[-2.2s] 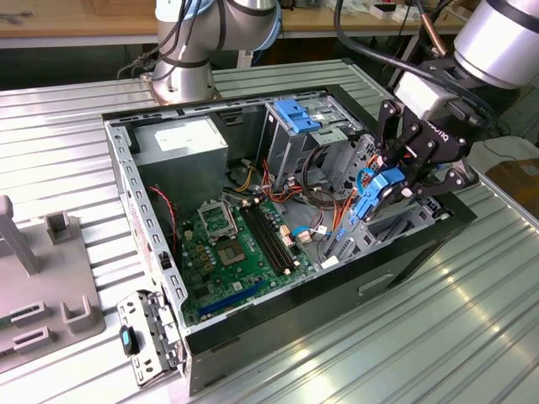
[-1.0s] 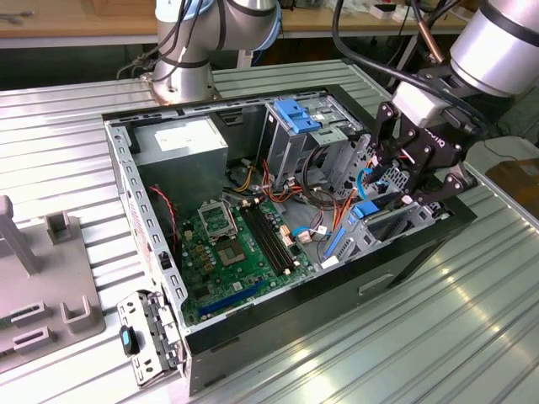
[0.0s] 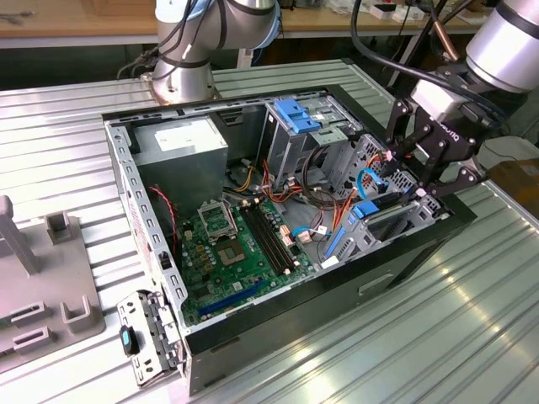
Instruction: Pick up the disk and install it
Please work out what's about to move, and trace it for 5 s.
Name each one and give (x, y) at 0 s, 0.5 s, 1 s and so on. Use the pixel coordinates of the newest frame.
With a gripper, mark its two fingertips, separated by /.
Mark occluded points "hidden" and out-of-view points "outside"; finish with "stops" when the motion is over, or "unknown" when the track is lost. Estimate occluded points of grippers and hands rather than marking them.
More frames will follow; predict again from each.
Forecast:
gripper: (390, 175)/(409, 197) (386, 178)/(404, 200) (382, 176)/(401, 198) (382, 176)/(400, 197) (382, 176)/(400, 197) (383, 175)/(402, 196) (382, 171)/(401, 192) (379, 173)/(398, 193) (380, 174)/(398, 194) (382, 179)/(393, 192) (382, 180)/(393, 192)

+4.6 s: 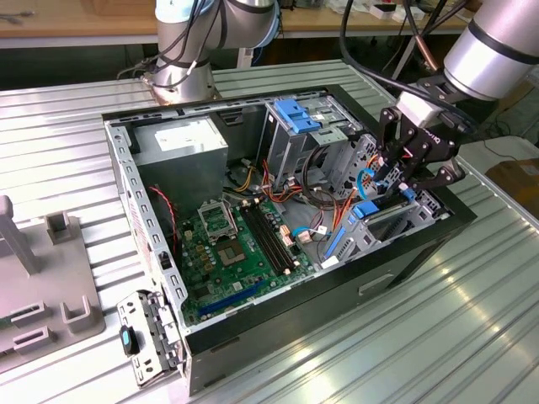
gripper: (382, 179)/(393, 192) (382, 180)/(393, 192) (386, 185)/(389, 188) (387, 183)/(390, 187) (391, 186)/(394, 190) stops

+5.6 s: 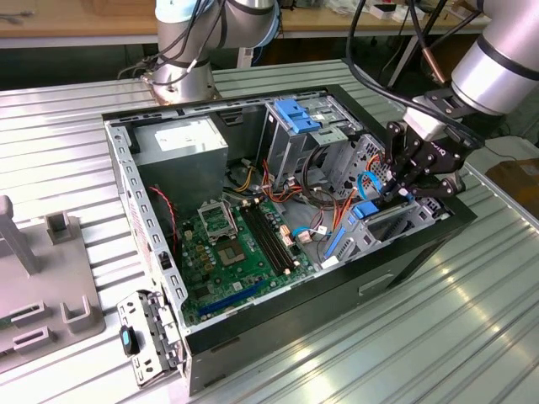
gripper: (390, 194)/(393, 198) (390, 194)/(392, 198) (387, 191)/(395, 201) (390, 185)/(399, 196) (394, 179)/(403, 189) (388, 178)/(397, 189) (387, 178)/(396, 189) (387, 178)/(396, 189) (387, 178)/(396, 189) (388, 178)/(397, 189) (391, 177)/(401, 188)

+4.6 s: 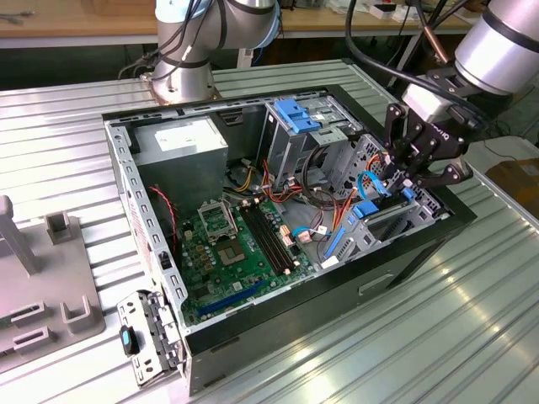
gripper: (388, 178)/(397, 189) (391, 177)/(401, 187) (394, 176)/(404, 186) (394, 176)/(405, 185) (394, 173)/(405, 182) (395, 169)/(406, 178) (398, 167)/(410, 176) (398, 169)/(410, 176) (397, 169)/(409, 175) (397, 167)/(409, 173) (400, 164)/(413, 169)

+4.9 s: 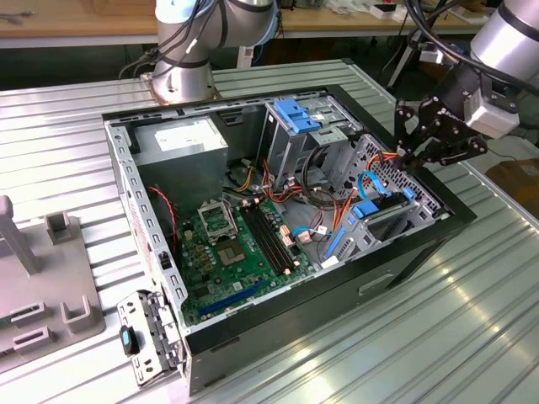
gripper: (399, 165)/(412, 170) (404, 160)/(417, 165) (408, 158)/(420, 162) (406, 158)/(418, 161) (408, 157)/(420, 159) (412, 155)/(424, 158) (409, 152)/(421, 155) (408, 150)/(420, 152) (405, 147)/(417, 149) stops

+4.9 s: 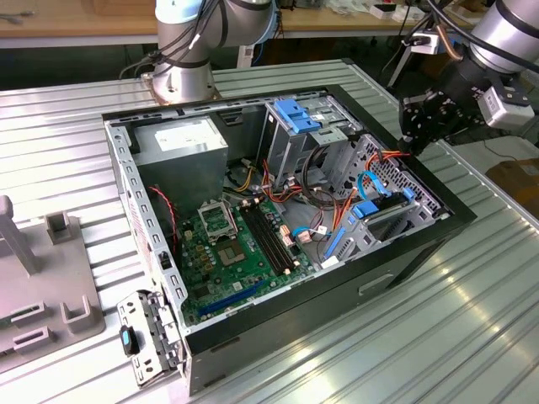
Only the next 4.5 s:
red and orange power cable: (380, 164) (378, 163) (377, 162) (378, 162) (378, 162) (378, 162) (376, 162) (372, 164) (369, 165) (365, 166)
gripper: (405, 147)/(417, 148) (408, 147)/(414, 148) (409, 147)/(413, 148) (410, 147)/(414, 148) (412, 147)/(416, 148) (412, 148)/(416, 149) (409, 149)/(413, 150) (406, 150)/(410, 151) (402, 152)/(406, 153) (395, 154)/(400, 155)

